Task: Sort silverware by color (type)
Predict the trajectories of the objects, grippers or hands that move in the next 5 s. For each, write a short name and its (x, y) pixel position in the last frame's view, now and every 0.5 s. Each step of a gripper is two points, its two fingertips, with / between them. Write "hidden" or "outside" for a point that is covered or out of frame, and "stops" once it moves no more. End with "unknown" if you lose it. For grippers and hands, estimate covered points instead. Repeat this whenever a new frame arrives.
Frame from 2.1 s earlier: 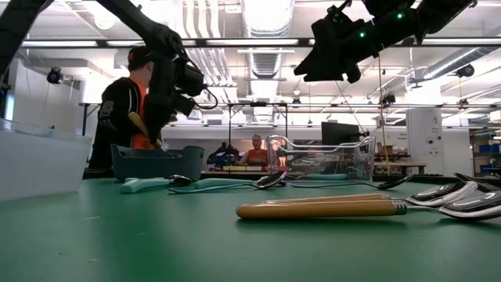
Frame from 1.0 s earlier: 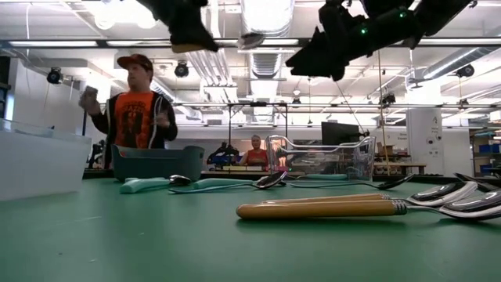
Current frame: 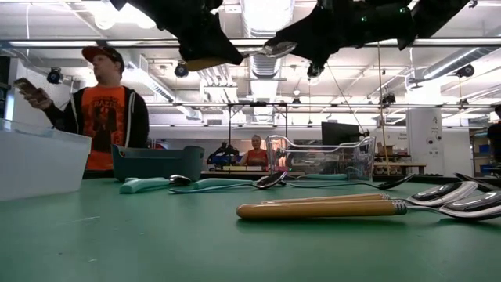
wooden-handled spoon: (237, 57) (239, 57) (243, 62) (248, 76) (249, 81) (250, 83) (249, 84) (249, 85) (229, 92) (180, 108) (149, 131)
robot's left gripper: (240, 60)/(241, 59) (242, 60)/(243, 59) (237, 62)/(241, 62) (249, 70)/(257, 76) (259, 74)/(270, 83) (262, 75)/(269, 80) (266, 78)/(267, 79) (266, 79)/(267, 80) (241, 83)/(242, 84) (182, 110)/(182, 110) (155, 141)/(155, 141)
robot's right gripper: (276, 39)/(275, 48) (275, 44)/(275, 45) (278, 52)/(278, 52) (284, 68)/(284, 68) (284, 70)/(284, 70) (285, 72)/(285, 72) (285, 71)/(285, 72) (285, 72)/(286, 73) (284, 67)/(291, 76) stops

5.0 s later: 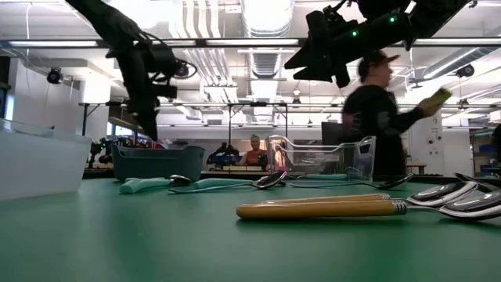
wooden-handled spoon: (149, 131) (146, 143) (151, 145) (153, 146) (153, 146) (153, 146) (153, 146) (153, 146) (153, 146) hidden hidden
robot's left gripper: (155, 141)/(155, 141) (160, 152)/(160, 152) (168, 154)/(168, 154) (168, 154)/(168, 154) (168, 154)/(168, 154) (168, 154)/(168, 154) (168, 154)/(168, 154) (168, 154)/(168, 154) (168, 154)/(167, 154) (168, 154)/(167, 154) (165, 149)/(164, 149)
robot's right gripper: (285, 68)/(292, 77) (285, 69)/(292, 77) (286, 72)/(293, 81) (286, 74)/(294, 82) (286, 74)/(294, 83) (287, 75)/(294, 83) stops

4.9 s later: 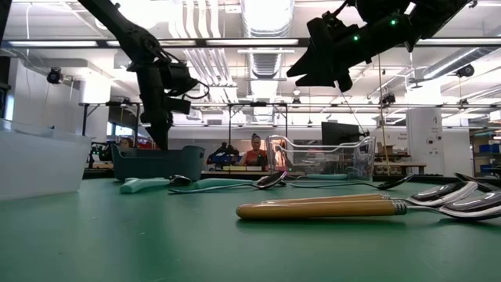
robot's left gripper: (165, 152)/(165, 152) (168, 148)/(168, 148) (169, 148)/(170, 147) (170, 148)/(171, 148) (198, 112)/(199, 111) (194, 90)/(196, 89) (193, 78)/(194, 77) stops
robot's right gripper: (287, 76)/(295, 84) (288, 79)/(296, 85) (287, 71)/(295, 77) (289, 72)/(298, 77) (281, 59)/(288, 70) (280, 76)/(287, 83) (285, 124)/(290, 128) (302, 143)/(305, 145) (338, 156)/(335, 156) (355, 178)/(351, 176) (355, 193)/(353, 190)

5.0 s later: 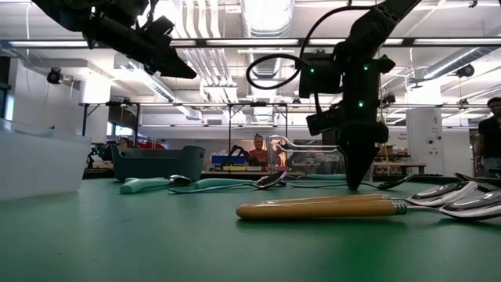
dark teal-handled spoon: (354, 184) (353, 184) (342, 163) (301, 122) (285, 109) (277, 103) (276, 100) stops
robot's left gripper: (194, 76)/(195, 75) (194, 76)/(195, 75) (194, 76)/(195, 75) (200, 68)/(201, 64) (210, 53)/(209, 47) (231, 64)/(232, 51) (245, 90)/(248, 76) (253, 103)/(256, 88) (259, 101)/(261, 92) (260, 98)/(260, 98) (261, 92)/(261, 92)
robot's right gripper: (355, 193)/(353, 190) (349, 192)/(349, 191) (337, 166)/(337, 166) (295, 119)/(295, 119) (268, 104)/(268, 104) (270, 102)/(270, 102) (274, 103)/(274, 103) stops

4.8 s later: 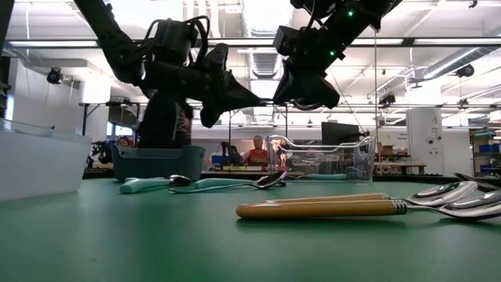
dark teal-handled spoon: (276, 99) (277, 95) (269, 76) (240, 28) hidden hidden hidden (253, 33) (254, 68) (256, 126) (258, 184)
robot's left gripper: (260, 98)/(260, 98) (260, 96)/(260, 96) (256, 84)/(256, 84) (223, 25)/(223, 25) outside (224, 4)/(224, 4) (225, 6)/(225, 6) (228, 15)/(227, 7) (228, 19)/(224, 2) (243, 13)/(240, 0) (251, 23)/(249, 13)
robot's right gripper: (275, 104)/(274, 103) (275, 105)/(273, 97) (275, 42)/(277, 39) outside (258, 1)/(261, 8) outside outside outside (225, 18)/(225, 18) (232, 41)/(232, 42) (234, 48)/(234, 48)

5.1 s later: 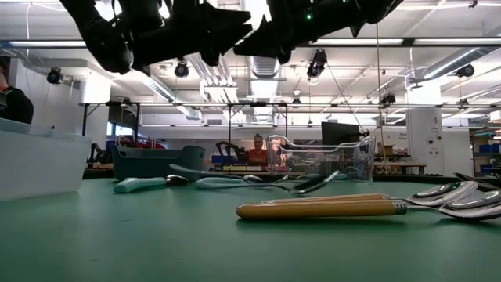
dark teal-handled spoon: (257, 181) (268, 185) (277, 188) (277, 188) (277, 188) (276, 186) (274, 183) (264, 119) (161, 86) (45, 94) (12, 98)
robot's left gripper: (250, 27)/(248, 17) (246, 89)/(243, 81) (241, 125)/(237, 124) (255, 144)/(247, 142) (263, 184)/(256, 187) (264, 194)/(261, 196) (269, 193)/(268, 193) (272, 113)/(272, 113) (156, 61)/(156, 61) (8, 87)/(8, 87) outside
robot's right gripper: (236, 53)/(236, 53) (255, 72)/(255, 72) (286, 66)/(286, 66) (296, 70)/(296, 70) (302, 77)/(302, 77) (310, 93)/(310, 93) (308, 92)/(308, 92) (293, 73)/(293, 73) (294, 80)/(294, 80) (286, 65)/(286, 65) (285, 64)/(285, 64)

